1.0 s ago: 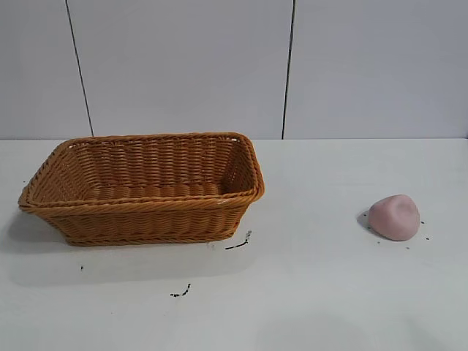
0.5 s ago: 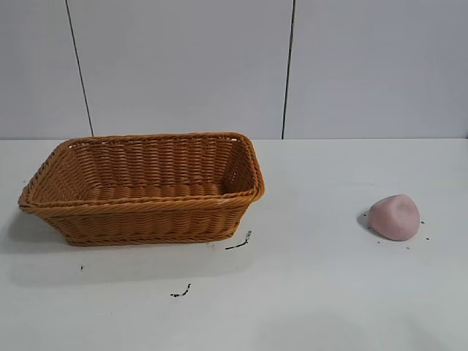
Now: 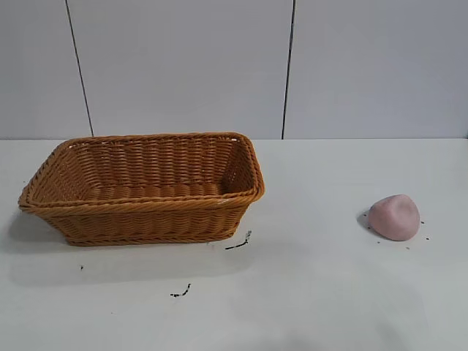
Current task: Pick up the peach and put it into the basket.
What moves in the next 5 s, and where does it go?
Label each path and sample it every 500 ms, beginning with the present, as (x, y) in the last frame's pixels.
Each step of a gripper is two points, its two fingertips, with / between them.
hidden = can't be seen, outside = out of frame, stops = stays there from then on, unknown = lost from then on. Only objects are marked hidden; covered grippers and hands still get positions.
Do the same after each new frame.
pink peach: (394, 217) (394, 217) (394, 217) (390, 180) (382, 117) (358, 76) (271, 121) (184, 166) (181, 184) (178, 192) (178, 192)
black robot gripper: outside (398, 113)/(467, 111) (380, 163)/(446, 161) (369, 167)/(420, 164) (370, 114)/(400, 109) (354, 80)/(367, 74) (268, 127)/(278, 120) (183, 174)/(190, 166) (161, 155)/(212, 143) (219, 103)/(280, 96) (312, 94)/(371, 93)

